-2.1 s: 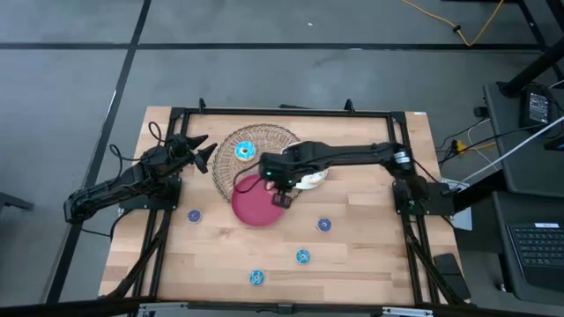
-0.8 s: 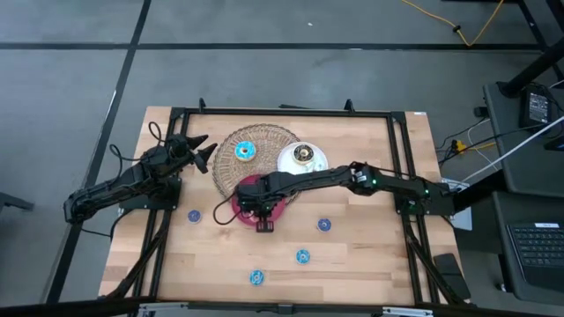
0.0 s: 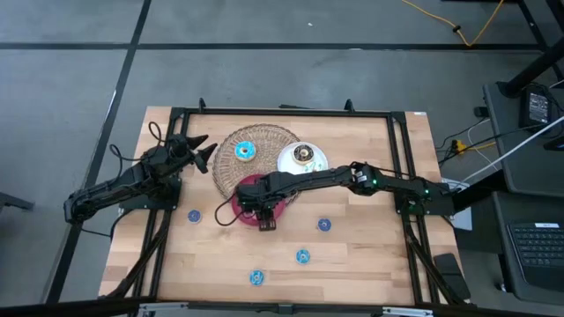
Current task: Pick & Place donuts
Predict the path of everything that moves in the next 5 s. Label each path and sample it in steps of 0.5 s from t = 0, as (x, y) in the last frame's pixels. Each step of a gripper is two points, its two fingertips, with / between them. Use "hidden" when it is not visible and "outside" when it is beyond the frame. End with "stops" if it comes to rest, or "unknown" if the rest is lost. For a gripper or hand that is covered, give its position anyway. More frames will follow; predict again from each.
robot's right gripper: (261, 215)/(260, 206) (262, 209)/(264, 195) (259, 206)/(267, 195) (252, 206)/(262, 197) (263, 204)/(273, 196) (296, 209)/(307, 205) (320, 217)/(330, 215) (328, 222)/(339, 220) (324, 226)/(334, 223) stops

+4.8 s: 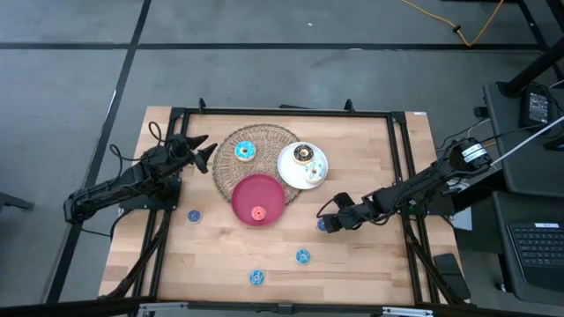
small dark blue donut: (324, 225) (323, 225) (323, 225) (311, 220) (290, 210) (272, 201) (268, 206) stops
robot's right gripper: (324, 226)/(330, 225) (326, 226)/(331, 225) (327, 225)/(328, 224) (316, 219)/(316, 219) (296, 210)/(296, 210) (277, 200)/(277, 200) (273, 206)/(273, 205) (273, 206)/(274, 204) (274, 203)/(274, 203) (274, 196)/(274, 195) (273, 202)/(274, 201)

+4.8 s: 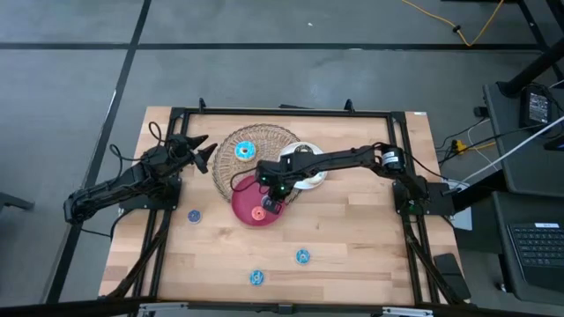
robot's right gripper: (273, 200)/(274, 200) (273, 204)/(274, 203) (274, 207)/(276, 201) (273, 199)/(279, 191) (272, 216)/(280, 212) (288, 244)/(296, 240) (303, 255)/(310, 250) (303, 256)/(310, 251) (305, 256)/(310, 252) stops

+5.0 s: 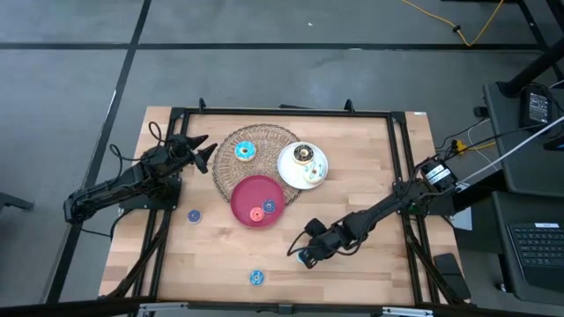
small light blue donut: (303, 256) (297, 244) (289, 218) (279, 199) (270, 195) (267, 193) (268, 194) hidden hidden (269, 194) (269, 194)
robot's right gripper: (307, 253)/(308, 253) (302, 243)/(302, 243) (290, 216)/(290, 216) (285, 192)/(285, 192) (273, 188)/(273, 188) (270, 191)/(270, 190) (270, 191)/(272, 184) (265, 193)/(270, 185) (261, 196)/(268, 187) (280, 201)/(284, 187) (307, 189)/(310, 167)

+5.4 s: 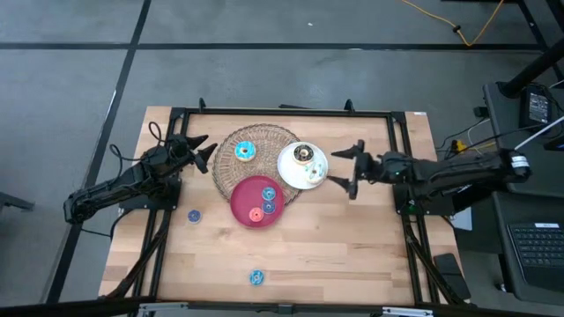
robot's left gripper: (208, 136)/(216, 144) (208, 136)/(216, 144) (208, 136)/(216, 144) (208, 136)/(216, 144) (208, 136)/(216, 144) (208, 136)/(216, 144) (208, 136)/(216, 144) (211, 140)/(218, 148) (190, 130)/(200, 132) (199, 131)/(208, 125) (211, 143)/(221, 136)
robot's right gripper: (326, 176)/(330, 155) (345, 149)/(356, 133) (352, 145)/(366, 132) (357, 143)/(371, 132) stops

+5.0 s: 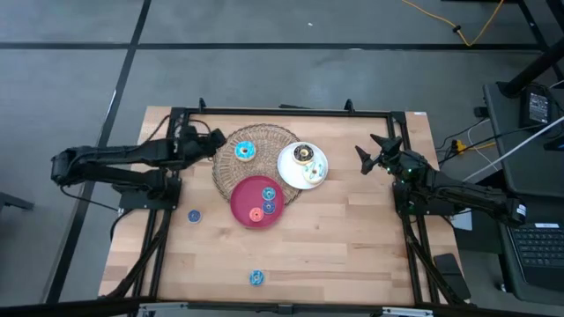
large blue sprinkled donut: (245, 151) (245, 151) (245, 151) (246, 151) (247, 151) (246, 149) (247, 145) (250, 143) (261, 145) (276, 151) (292, 158)
robot's left gripper: (211, 143)/(221, 136) (226, 151)/(238, 148) (233, 157)/(245, 154) (236, 157)/(248, 155) (239, 157)/(245, 155) (242, 156)/(242, 156) (243, 149)/(243, 149) (244, 147)/(244, 147) (254, 146)/(254, 146) (275, 150)/(275, 151) (284, 158)/(284, 158)

